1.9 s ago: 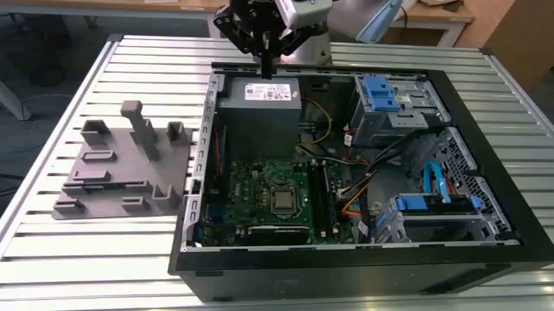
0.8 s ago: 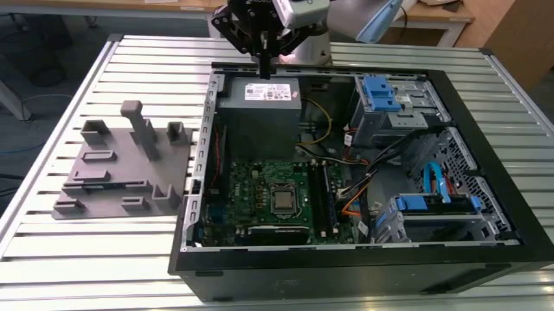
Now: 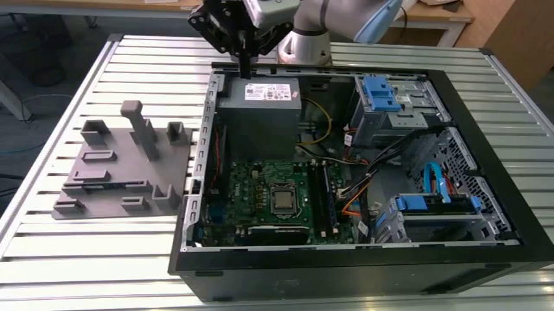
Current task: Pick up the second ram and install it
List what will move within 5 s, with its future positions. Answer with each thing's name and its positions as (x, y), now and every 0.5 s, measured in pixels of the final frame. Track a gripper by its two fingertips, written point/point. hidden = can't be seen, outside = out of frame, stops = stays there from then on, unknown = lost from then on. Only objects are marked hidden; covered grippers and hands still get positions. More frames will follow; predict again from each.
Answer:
gripper: (249, 76)/(249, 76) (238, 76)/(238, 76) (230, 77)/(230, 77) (226, 77)/(226, 77) (221, 77)/(221, 77) (217, 78)/(217, 78) (212, 78)/(212, 78) (208, 79)/(207, 79) (202, 79)/(202, 79) (195, 80)/(195, 80) (189, 80)/(189, 80)

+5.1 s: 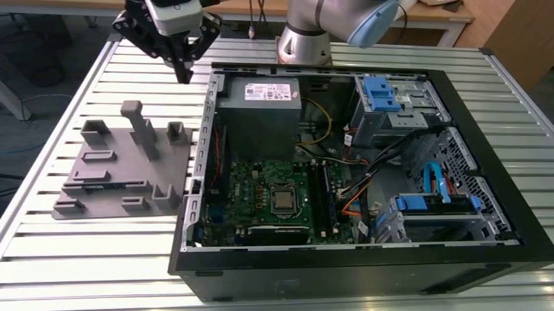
gripper: (188, 81)/(187, 81) (182, 81)/(182, 81) (175, 82)/(175, 82) (169, 82)/(169, 82) (165, 83)/(164, 83) (160, 84)/(159, 84) (155, 85)/(154, 85) (150, 86)/(149, 86) (143, 88)/(143, 88) (136, 93)/(136, 93) (123, 97)/(123, 97)

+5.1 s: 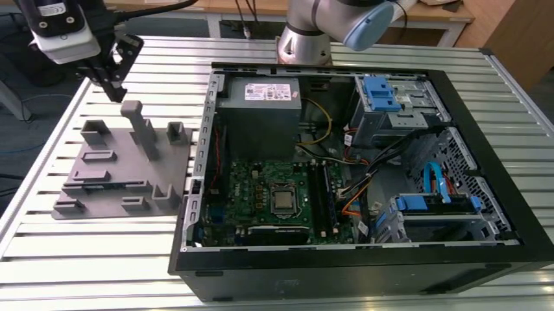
gripper: (121, 98)/(121, 98) (113, 101)/(112, 101) (107, 104)/(107, 104) (103, 106)/(102, 106) (97, 108)/(97, 108) (92, 110)/(91, 110) (86, 113)/(85, 113) (79, 115)/(79, 115) (72, 118)/(72, 118) (64, 120)/(63, 120) (55, 123)/(54, 122)

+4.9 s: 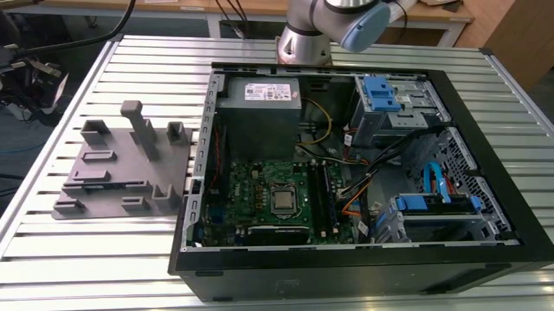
gripper: (56, 122)/(56, 122) (50, 124)/(50, 124) (49, 128)/(48, 128) (47, 130)/(46, 130) (46, 133)/(45, 133) (45, 137)/(45, 137) (44, 141)/(44, 141) (43, 146)/(43, 146) (48, 149)/(48, 149) (64, 152)/(64, 152) (80, 156)/(80, 156)

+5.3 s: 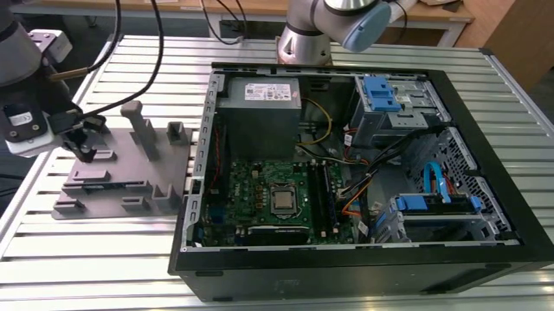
gripper: (89, 158)/(88, 158) (99, 161)/(98, 161) (99, 168)/(99, 168) (100, 174)/(100, 174) stops

